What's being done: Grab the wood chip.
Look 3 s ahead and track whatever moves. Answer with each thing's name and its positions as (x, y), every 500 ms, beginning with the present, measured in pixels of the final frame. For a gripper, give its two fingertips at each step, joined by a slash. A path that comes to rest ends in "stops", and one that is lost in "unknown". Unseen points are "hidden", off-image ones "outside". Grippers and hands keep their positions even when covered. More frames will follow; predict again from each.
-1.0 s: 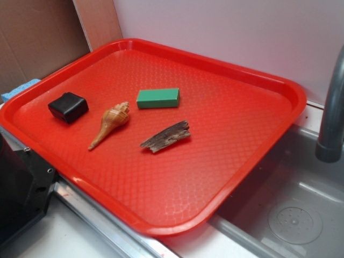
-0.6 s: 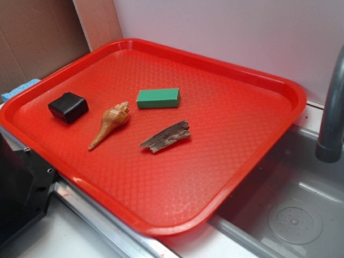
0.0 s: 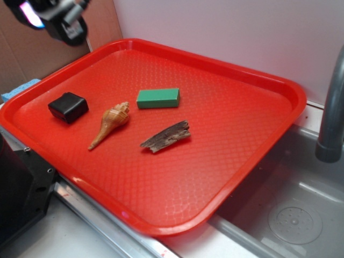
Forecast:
wood chip: (167, 137) (167, 137) (168, 138) (169, 139) (175, 141) (148, 88) (116, 24)
robot's right gripper: (49, 25)/(77, 36) (122, 65)/(147, 79) (158, 104)/(181, 125) (169, 134)/(190, 159) (178, 137)/(192, 152) (151, 98)/(166, 106) (112, 30)/(131, 32)

